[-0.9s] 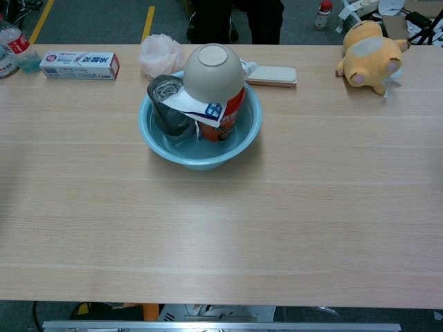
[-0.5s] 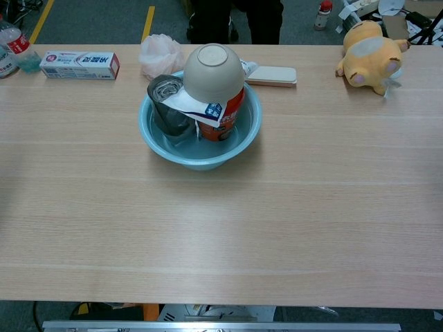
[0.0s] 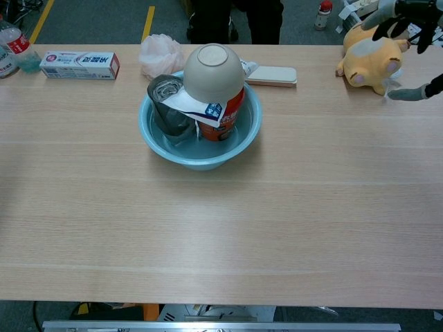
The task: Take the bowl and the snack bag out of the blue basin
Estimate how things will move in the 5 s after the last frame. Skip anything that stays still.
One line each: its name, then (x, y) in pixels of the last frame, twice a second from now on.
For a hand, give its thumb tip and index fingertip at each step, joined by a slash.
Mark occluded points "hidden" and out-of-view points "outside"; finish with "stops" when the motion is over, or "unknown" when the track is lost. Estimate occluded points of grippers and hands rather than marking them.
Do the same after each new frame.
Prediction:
beige bowl: (214, 73) (214, 73) (214, 73) (214, 73) (214, 71) (228, 56) (294, 54) (334, 89) (308, 109) (284, 116) (280, 117)
right robot hand: (389, 95)/(363, 27) (301, 92)/(256, 24) (250, 92)/(197, 28) (233, 95)/(181, 39) (225, 97)/(183, 51) (236, 86)/(198, 40) (301, 86)/(263, 37) (339, 117)/(307, 73) (311, 132)/(283, 92) (298, 131)/(265, 82) (293, 112)/(254, 59)

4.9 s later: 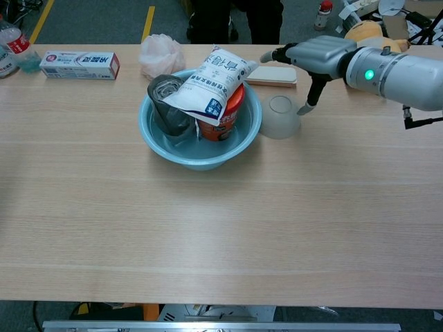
white and blue snack bag: (210, 84) (210, 84) (210, 84) (208, 84) (212, 82) (235, 68) (301, 103) (313, 139) (313, 151) stops
right robot hand: (299, 113)/(262, 60) (269, 105)/(224, 54) (244, 98)/(191, 50) (229, 100)/(178, 59) (227, 96)/(196, 66) (251, 81)/(222, 50) (315, 117)/(285, 86) (327, 153)/(295, 124) (334, 152)/(293, 104) outside outside

